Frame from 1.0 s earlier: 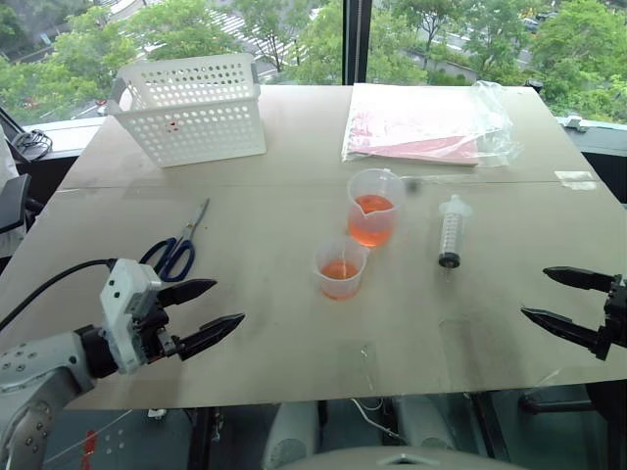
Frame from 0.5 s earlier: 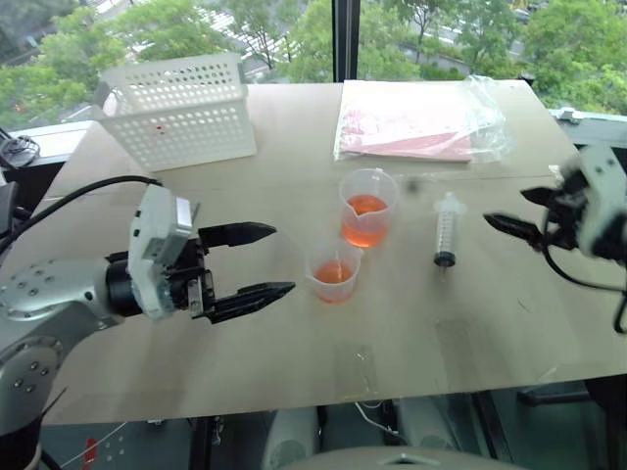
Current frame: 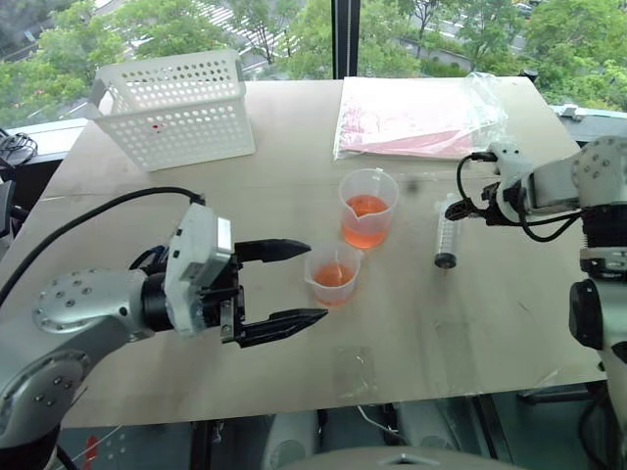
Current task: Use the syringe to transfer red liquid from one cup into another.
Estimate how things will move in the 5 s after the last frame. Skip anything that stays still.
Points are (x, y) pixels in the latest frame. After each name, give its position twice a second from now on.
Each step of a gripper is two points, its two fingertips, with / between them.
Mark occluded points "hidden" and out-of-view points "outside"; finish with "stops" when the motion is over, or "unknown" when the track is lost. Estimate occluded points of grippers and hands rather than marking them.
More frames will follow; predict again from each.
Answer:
clear plastic syringe: (448, 233) (424, 175) (400, 117) (371, 102) (358, 160) (355, 173) (357, 173) (366, 171) (365, 167) (361, 149) (367, 118)
left gripper: (312, 249)/(328, 311) (301, 231)/(323, 287) (290, 214)/(318, 262) (275, 184)/(309, 224) (265, 109)/(304, 145) (319, 101)/(343, 138) (357, 110)/(363, 126) (368, 115)/(371, 121) (366, 107)/(369, 114) (333, 120)/(343, 136) (258, 172)/(282, 210)
right gripper: (445, 216)/(450, 208) (418, 165)/(430, 156) (391, 114)/(411, 104) (358, 106)/(381, 95) (346, 161)/(366, 149) (345, 175)/(364, 163) (346, 175)/(365, 164) (356, 173)/(374, 162) (356, 177)/(374, 165) (350, 164)/(370, 151) (355, 134)/(376, 121)

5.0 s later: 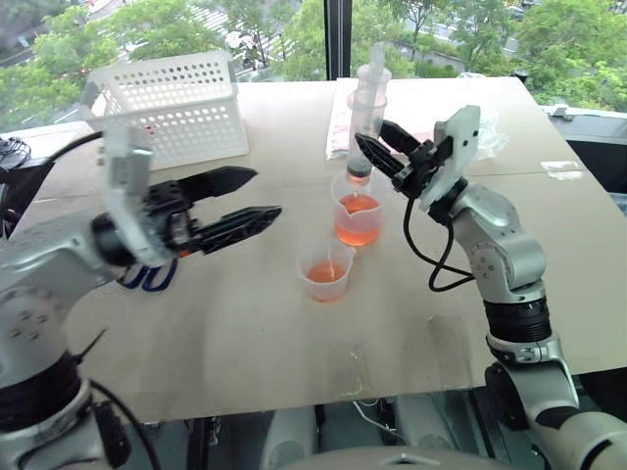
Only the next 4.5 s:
clear plastic syringe: (367, 118) (364, 107) (334, 199) (329, 210) (323, 220) (315, 233) (315, 226) (358, 156) (460, 211) (452, 230)
left gripper: (258, 172)/(282, 210) (245, 255)/(265, 303) (248, 251)/(265, 303) (280, 193)/(296, 233) (318, 140)/(329, 165) (315, 177)/(319, 184) (311, 170)/(315, 177) (269, 225)/(288, 260) (300, 253)/(321, 310) (304, 263)/(324, 327)
right gripper: (355, 134)/(376, 121) (351, 138)/(378, 115) (327, 220)/(346, 201) (323, 229)/(340, 208) (317, 236)/(333, 215) (310, 245)/(325, 224) (310, 234)/(324, 213) (349, 164)/(367, 150) (449, 211)/(463, 201) (432, 233)/(454, 213)

